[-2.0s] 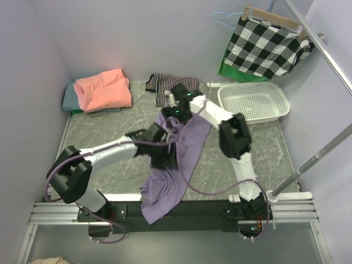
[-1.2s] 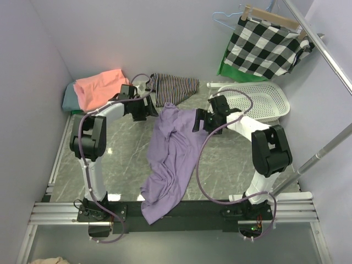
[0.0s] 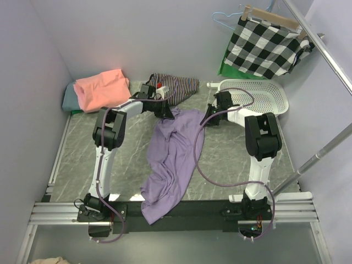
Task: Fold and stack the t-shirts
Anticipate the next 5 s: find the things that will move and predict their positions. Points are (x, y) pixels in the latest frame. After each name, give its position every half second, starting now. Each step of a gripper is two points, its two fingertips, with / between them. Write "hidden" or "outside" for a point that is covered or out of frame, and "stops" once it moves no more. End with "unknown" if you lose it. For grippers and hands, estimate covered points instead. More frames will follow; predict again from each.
purple t-shirt: (173, 160) (169, 146) (174, 129) (173, 130) (173, 130) (173, 130) (173, 130) (173, 130) (172, 133) (171, 137) (171, 139)
robot's left gripper: (174, 118)/(174, 118) (167, 96)/(168, 96) (157, 88)/(161, 87) (140, 80)/(149, 77) (145, 106)/(154, 103) (144, 155)/(156, 152) (140, 176)/(149, 171) (144, 172)/(150, 169) (150, 173)/(150, 173) (149, 185)/(149, 185) (149, 187)/(149, 187)
robot's right gripper: (201, 124)/(201, 124) (199, 109)/(199, 109) (186, 77)/(194, 79) (187, 85)/(201, 89) (182, 120)/(197, 121) (188, 158)/(204, 157) (191, 167)/(208, 167) (189, 165)/(206, 165) (188, 163)/(202, 163) (190, 163)/(202, 164) (182, 157)/(194, 156)

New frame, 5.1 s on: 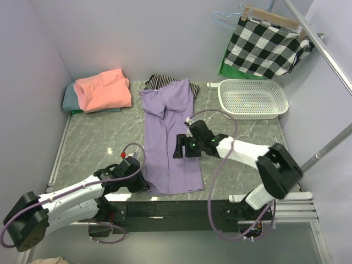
robot's left gripper: (149, 187)/(149, 187) (149, 190)/(149, 190) (141, 198)/(145, 196) (143, 182)/(151, 179) (145, 158)/(154, 155) (149, 157)/(158, 155) (145, 192)/(152, 189) (146, 199)/(153, 196) (139, 195)/(146, 191) (152, 190)/(152, 190) (146, 195)/(146, 195)
robot's right gripper: (174, 157)/(185, 156) (167, 155)/(179, 154) (166, 155)/(179, 154) (175, 155)/(190, 153) (191, 151)/(206, 151) (189, 158)/(203, 158) (192, 183)/(206, 182) (189, 189)/(202, 190) (187, 187)/(200, 188) (191, 186)/(198, 187) (199, 190)/(199, 190)

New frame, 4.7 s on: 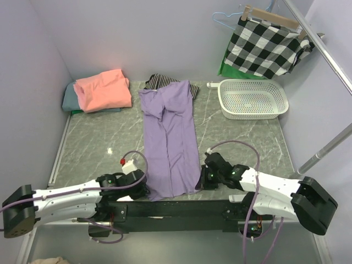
purple t-shirt: (169, 140) (169, 142) (168, 143) (167, 133) (167, 129) stops
robot's left gripper: (150, 192)/(150, 192) (146, 202)/(146, 202) (150, 186)/(150, 186) (142, 155)/(142, 155) (144, 135)/(144, 135) (135, 131)/(148, 126) (146, 139)/(158, 135) (150, 138)/(161, 134) (144, 127)/(156, 122) (131, 125)/(144, 119) (133, 158)/(144, 152)
robot's right gripper: (196, 188)/(196, 188) (199, 196)/(199, 196) (196, 176)/(196, 176) (194, 147)/(194, 147) (191, 135)/(191, 135) (187, 122)/(204, 122) (180, 133)/(195, 133) (177, 134)/(191, 135) (176, 123)/(191, 123) (194, 122)/(209, 123) (194, 148)/(207, 150)

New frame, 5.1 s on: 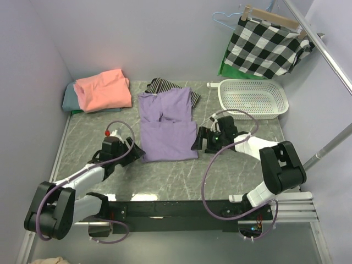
purple t-shirt: (167, 127) (167, 126) (167, 127) (167, 136) (168, 153) (169, 148) (169, 140) (168, 137) stops
black and white striped garment: (173, 95) (173, 95) (172, 96) (172, 104) (175, 119) stops
robot's left gripper: (135, 158)/(145, 153) (146, 159)/(147, 158) (145, 156)/(145, 156) (147, 163)/(147, 163) (143, 184)/(143, 184) (146, 161)/(146, 161) (145, 138)/(145, 138) (142, 125)/(143, 125) (129, 113)/(139, 107) (153, 133)/(160, 130) (158, 124)/(164, 121)
robot's right gripper: (191, 149)/(204, 151) (189, 155)/(191, 155) (191, 155)/(191, 155) (191, 159)/(191, 159) (197, 187)/(197, 187) (198, 154)/(198, 154) (193, 130)/(193, 130) (186, 115)/(191, 115) (190, 100)/(203, 101) (176, 126)/(186, 126) (172, 120)/(182, 120)

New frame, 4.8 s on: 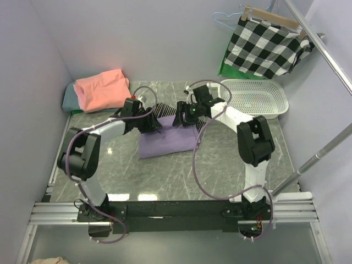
purple t-shirt: (168, 136) (168, 133) (165, 131) (165, 131) (165, 131) (165, 132) (165, 132) (166, 132) (159, 122) (152, 115) (135, 96)
black and white striped garment: (175, 120) (175, 119) (173, 118) (173, 118) (173, 118) (173, 118) (173, 118) (173, 118) (173, 120) (172, 120) (163, 113)
robot's left gripper: (155, 130)/(162, 127) (156, 122)/(163, 119) (144, 120)/(152, 116) (139, 116)/(148, 112) (143, 125)/(150, 121) (138, 131)/(146, 127) (131, 141)/(141, 135) (147, 137)/(147, 137) (142, 112)/(142, 112) (135, 101)/(135, 101) (118, 68)/(118, 68)
robot's right gripper: (173, 124)/(183, 125) (174, 109)/(184, 110) (186, 112)/(197, 114) (188, 104)/(199, 105) (181, 118)/(192, 119) (184, 124)/(195, 125) (184, 124)/(195, 125) (184, 123)/(195, 125) (183, 123)/(196, 125) (186, 120)/(200, 121) (185, 120)/(198, 122)

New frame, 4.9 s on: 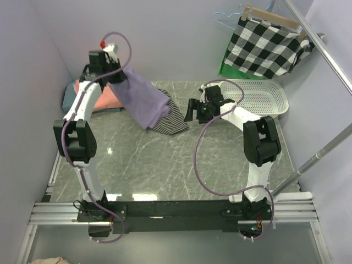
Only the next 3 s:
purple t-shirt: (139, 97) (111, 90) (105, 88) stops
black and white striped garment: (163, 113) (159, 111) (158, 111) (160, 109) (169, 100) (183, 96) (183, 96)
robot's left gripper: (126, 77)/(126, 77) (78, 78)/(83, 76) (59, 84)/(75, 75) (106, 93)/(121, 85) (123, 124)/(138, 117) (116, 135)/(131, 127) (92, 142)/(107, 130)
robot's right gripper: (185, 120)/(199, 122) (181, 124)/(195, 125) (167, 113)/(180, 113) (152, 115)/(164, 116) (170, 93)/(180, 100) (179, 90)/(188, 93) (199, 117)/(216, 116)

